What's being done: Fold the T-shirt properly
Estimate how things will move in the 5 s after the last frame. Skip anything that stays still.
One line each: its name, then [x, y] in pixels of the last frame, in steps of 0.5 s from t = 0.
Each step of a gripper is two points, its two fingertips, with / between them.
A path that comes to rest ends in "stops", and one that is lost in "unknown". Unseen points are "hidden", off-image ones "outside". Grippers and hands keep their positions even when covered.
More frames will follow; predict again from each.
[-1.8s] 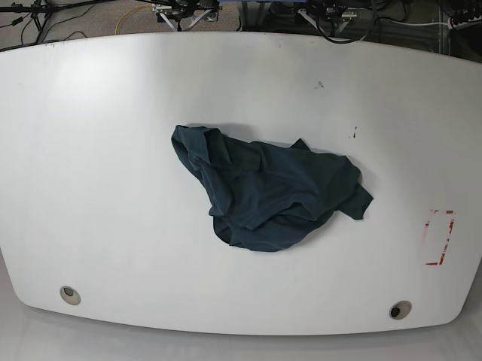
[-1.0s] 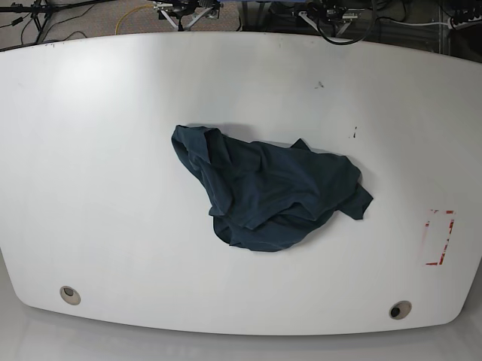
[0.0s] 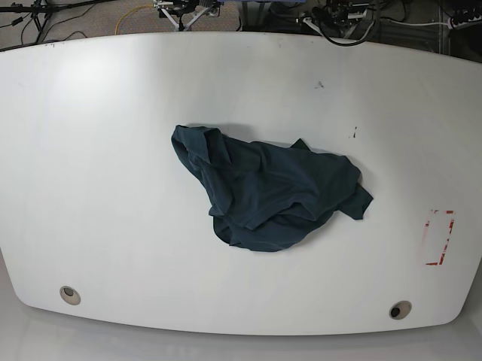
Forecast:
robot's left gripper: [335, 37]/[309, 38] [338, 46]/[312, 47] [338, 44]/[311, 45] [338, 46]/[312, 47] [338, 45]/[312, 46] [341, 56]/[315, 57] [346, 48]/[319, 48] [349, 46]/[323, 45] [352, 37]/[325, 36] [356, 18]/[329, 16] outside
robot's right gripper: [212, 16]/[184, 14] [211, 17]/[183, 15] [212, 15]/[184, 13] [212, 13]/[184, 12] [212, 12]/[184, 11] [212, 15]/[184, 13] [213, 22]/[185, 21] [214, 27]/[185, 26] [212, 12]/[184, 11] outside outside

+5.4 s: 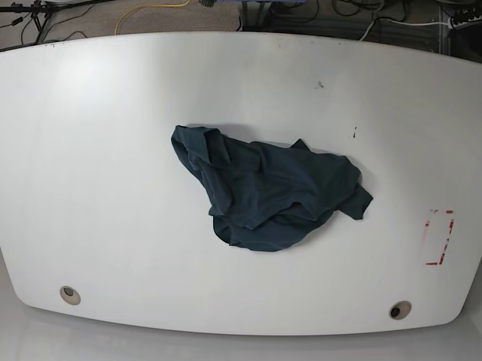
robot's left gripper: outside outside outside [419, 25]/[383, 19] [420, 74]/[383, 70] [419, 116]/[383, 115] [418, 127]/[382, 125] [402, 130]/[367, 118] [409, 129]/[373, 119] stops
robot's right gripper: outside outside outside [181, 25]/[141, 29] [175, 78]/[135, 81] [188, 129]/[146, 134] [218, 185]/[175, 198] [242, 221]/[204, 237] [269, 232]/[234, 248] [269, 216]/[237, 229] [255, 217]/[238, 223]

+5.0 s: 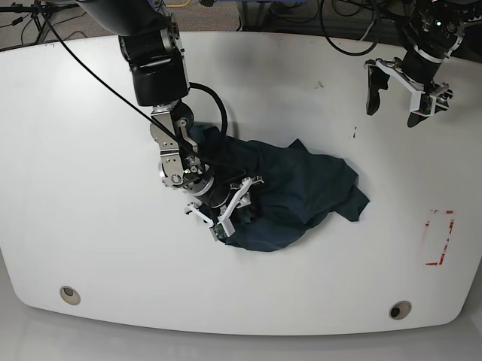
dark teal T-shirt: [270, 187] [268, 193] [266, 201] [266, 220] [265, 238] [264, 251] [263, 253] stops
robot's left gripper: [408, 129]/[373, 118] [407, 128]/[372, 117] [380, 130]/[345, 116] [350, 148]/[318, 134] [314, 167]/[284, 154] [288, 186]/[259, 175] [260, 175]/[252, 171] [260, 174]/[260, 174] [274, 166]/[265, 163] [289, 170]/[257, 160] [275, 185]/[243, 178]
robot's right gripper: [255, 217]/[238, 223] [250, 228]/[248, 229] [250, 281]/[247, 282] [264, 339]/[261, 341] [270, 355]/[266, 357] [273, 355]/[269, 357] [271, 355]/[268, 357] outside stops

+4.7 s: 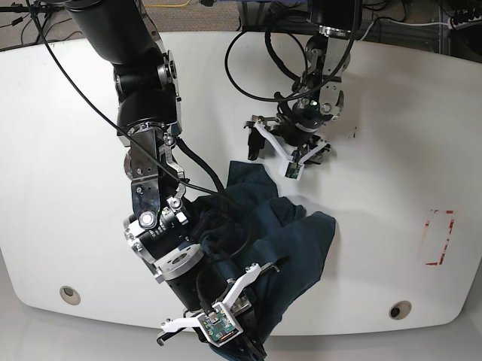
dark teal T-shirt: [261, 255] [261, 255] [269, 252] [278, 249] [287, 247] [297, 272] [305, 314] [278, 282] [263, 228] [270, 192] [275, 168]
robot's left gripper: [285, 175]/[253, 166] [272, 191]/[240, 183] [262, 194]/[254, 192] [286, 186]/[284, 186] [375, 177]/[374, 177] [413, 260]/[411, 260] [480, 333]/[478, 334] [449, 282]/[447, 282] [427, 178]/[425, 178] [427, 128]/[425, 128] [432, 108]/[430, 108]
robot's right gripper: outside [256, 359]/outside [253, 357]/[250, 359] outside outside outside outside outside [99, 261]/[96, 262] [113, 181]/[110, 182] [122, 147]/[120, 148]

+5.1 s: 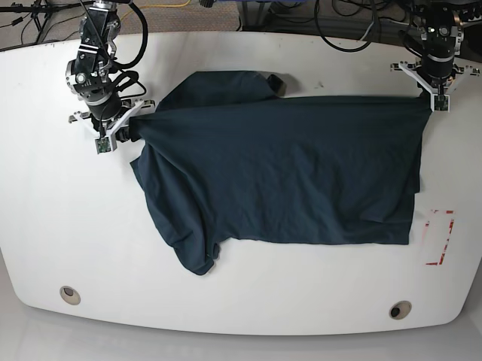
dark teal T-shirt: [276, 163] [281, 156] [286, 151] [289, 153] [293, 154] stops
robot's left gripper: [436, 106]/[434, 106] [443, 99]/[442, 99] [444, 94]/[418, 91] [460, 103]/[422, 103] outside/[460, 131] outside/[463, 135] outside/[455, 135] outside/[463, 180] [479, 211]/[445, 225] [444, 223]/[411, 232] [438, 218]/[406, 228]
robot's right gripper: [123, 143]/[121, 143] [133, 127]/[130, 127] [160, 141]/[116, 144] [173, 197]/[129, 199] [186, 213]/[146, 214] [188, 192]/[157, 192] [192, 191]/[163, 192] [172, 202]/[171, 202] stops

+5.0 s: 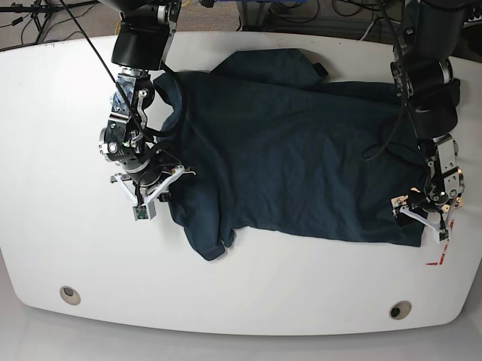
robot's left gripper: [438, 218]/[407, 228] [434, 217]/[406, 226] [428, 217]/[396, 227] [428, 218]/[397, 227] [418, 221]/[407, 224] [416, 222]/[410, 224] [428, 222]/[406, 233] [435, 228]/[412, 241] [434, 228]/[411, 239] [427, 229]/[403, 238] [425, 220]/[401, 229]

